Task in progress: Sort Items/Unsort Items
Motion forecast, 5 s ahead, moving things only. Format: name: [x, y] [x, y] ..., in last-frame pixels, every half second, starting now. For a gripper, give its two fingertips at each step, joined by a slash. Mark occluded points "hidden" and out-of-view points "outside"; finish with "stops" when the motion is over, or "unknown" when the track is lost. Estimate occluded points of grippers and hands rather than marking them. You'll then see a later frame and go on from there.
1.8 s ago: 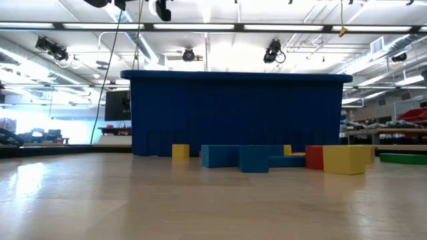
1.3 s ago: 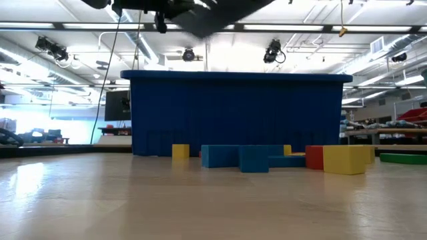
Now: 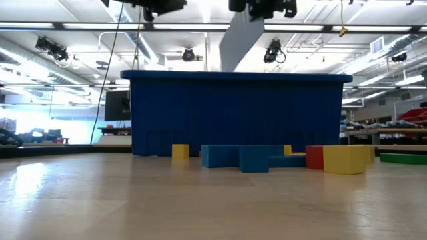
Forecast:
gray slotted divider: [240, 41] [240, 45] [238, 47] [235, 49] [232, 51] [231, 50] [229, 51] [228, 55] [226, 67] [225, 79] [224, 82]
robot's left gripper: [183, 5]/[186, 1] [178, 9]/[182, 6] [178, 13]/[181, 10] [176, 15]/[180, 13] [176, 16]/[180, 14] [176, 16]/[180, 14] [176, 16]/[180, 14] [176, 20]/[180, 18] stops
robot's right gripper: [249, 21]/[249, 21] [247, 20]/[247, 20] [247, 19]/[247, 19] [239, 20]/[239, 20] [238, 23]/[238, 23] [236, 21]/[236, 21] [235, 22]/[235, 22] [233, 30]/[233, 30] [234, 33]/[234, 33] [226, 50]/[226, 50] [224, 51]/[226, 51]

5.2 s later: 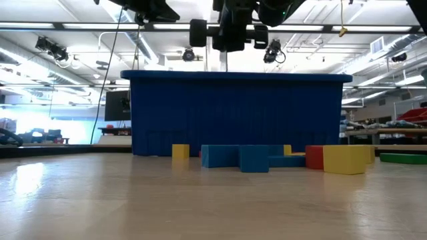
gray slotted divider: [223, 82] [224, 77] [225, 77] [226, 77] [229, 76] [230, 76] [230, 76] [230, 76] [230, 76] [233, 79] [234, 82]
robot's left gripper: [176, 20]/[180, 18] [176, 20]/[180, 18] [176, 20]/[180, 18] [176, 20]/[180, 18] [176, 21]/[179, 19] [176, 22]/[179, 20] [179, 20]/[181, 16] [180, 17]/[181, 12] [179, 24]/[182, 19] [179, 29]/[182, 25] [179, 31]/[181, 27]
robot's right gripper: [224, 51]/[227, 51] [224, 38]/[231, 38] [229, 35]/[231, 35] [227, 44]/[227, 44] [229, 32]/[235, 32] outside outside [220, 14]/[222, 16] [216, 24]/[224, 31] [220, 38]/[228, 43] [236, 54]/[238, 55]

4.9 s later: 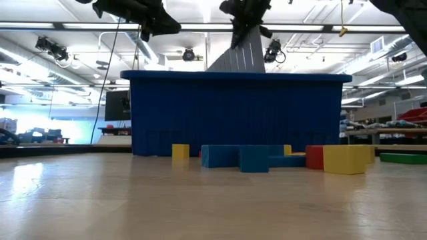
gray slotted divider: [235, 81] [232, 83] [223, 88] [218, 92] [216, 96] [216, 93] [216, 91] [216, 89] [213, 85] [211, 77] [210, 70]
large blue plastic bin: [236, 113] [236, 113] [236, 113] [235, 113] [235, 113] [234, 113] [230, 112] [229, 110] [227, 109] [224, 107] [222, 107]
small yellow cube: [181, 151] [181, 151] [181, 151] [181, 151] [181, 151] [180, 151] [177, 151] [174, 151] [169, 151] [164, 151] [161, 151]
flat red block: [207, 154] [207, 154] [207, 154] [207, 154] [207, 154] [207, 154] [205, 154] [204, 155] [201, 155] [197, 155] [195, 155]
robot's left gripper: [179, 31]/[181, 27] [178, 34]/[181, 30] [178, 34]/[181, 30] [177, 36]/[180, 32] [177, 40]/[180, 38] [196, 65]/[200, 63] [205, 75]/[207, 74] [212, 76]/[212, 76] [197, 87]/[197, 87] [202, 84]/[202, 84] [209, 76]/[209, 76]
robot's right gripper: [233, 51]/[236, 53] [233, 53]/[233, 53] [230, 54]/[230, 54] [226, 58]/[226, 58] [226, 63]/[226, 63] [224, 56]/[224, 56] [221, 51]/[221, 51] [219, 48]/[219, 48] [218, 45]/[218, 45] [214, 38]/[214, 38] [212, 28]/[212, 28]

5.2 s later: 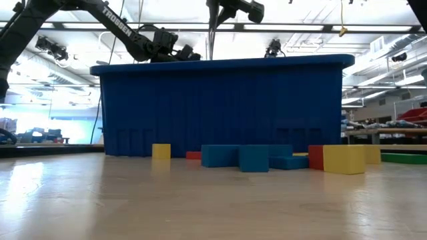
gray slotted divider: [210, 68] [211, 68] [210, 69] [208, 70] [207, 69] [207, 71] [208, 77] [207, 80] [206, 78] [205, 79] [201, 81]
yellow block: [368, 155] [368, 155] [369, 155] [373, 155] [379, 155] [380, 155] [380, 155] [381, 155] [382, 155] [384, 155] [388, 155]
robot's left gripper: [210, 75]/[210, 75] [209, 76]/[209, 76] [208, 76]/[208, 76] [200, 77]/[200, 77] [199, 76]/[199, 76] [199, 76]/[199, 76] [199, 76]/[199, 76] [203, 77]/[203, 77] [209, 76]/[209, 76] stops
robot's right gripper: [212, 29]/[212, 29] [213, 30]/[213, 30] [213, 31]/[213, 31] [212, 33]/[212, 33] [211, 31]/[211, 31] [211, 34]/[211, 34] [214, 49]/[214, 49] [214, 43]/[214, 43] [209, 37]/[209, 37] [207, 40]/[207, 40] [207, 41]/[207, 41]

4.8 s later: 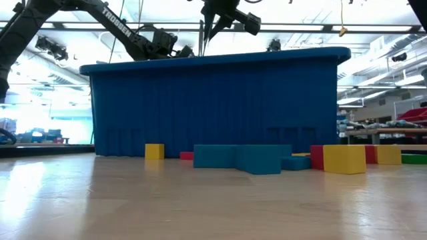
gray slotted divider: [202, 80] [199, 83] hidden hidden hidden hidden hidden hidden hidden [206, 88] [213, 75]
robot's left gripper: [208, 77]/[208, 77] [203, 77]/[203, 77] [201, 77]/[201, 77] [197, 63]/[197, 63] [195, 33]/[195, 33] [202, 21]/[202, 21] [197, 2]/[197, 2] [203, 27]/[209, 23] [189, 51]/[200, 49] [194, 70]/[205, 70] [191, 48]/[192, 48]
robot's right gripper: [207, 40]/[207, 40] [203, 39]/[208, 42] [188, 22]/[205, 31] outside [240, 27]/[242, 28] [241, 45]/[241, 45] [258, 41]/[258, 41] [262, 38]/[262, 38] stops

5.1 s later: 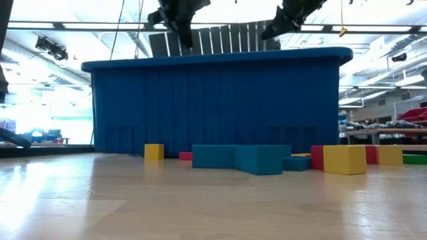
gray slotted divider: [215, 72] [208, 72] [208, 69] [211, 64] [214, 57] [212, 56] [210, 51] [211, 57] [212, 58] [214, 58] [216, 61]
robot's left gripper: [190, 46]/[190, 46] [193, 46]/[193, 46] [200, 42]/[200, 42] [203, 35]/[203, 35] [206, 16]/[206, 16] [201, 22]/[201, 21] [196, 14]/[196, 14] [202, 22]/[202, 22] [200, 24]/[200, 23] [199, 25]/[200, 24] [205, 30]/[206, 30]
robot's right gripper: [262, 38]/[262, 38] [250, 29]/[250, 29] [235, 57]/[235, 57] [232, 59]/[232, 59] [232, 57]/[232, 57] [232, 59]/[232, 59] [229, 57]/[229, 57] [229, 58]/[229, 58] [236, 35]/[236, 35] [234, 16]/[234, 16] [236, 30]/[236, 30]

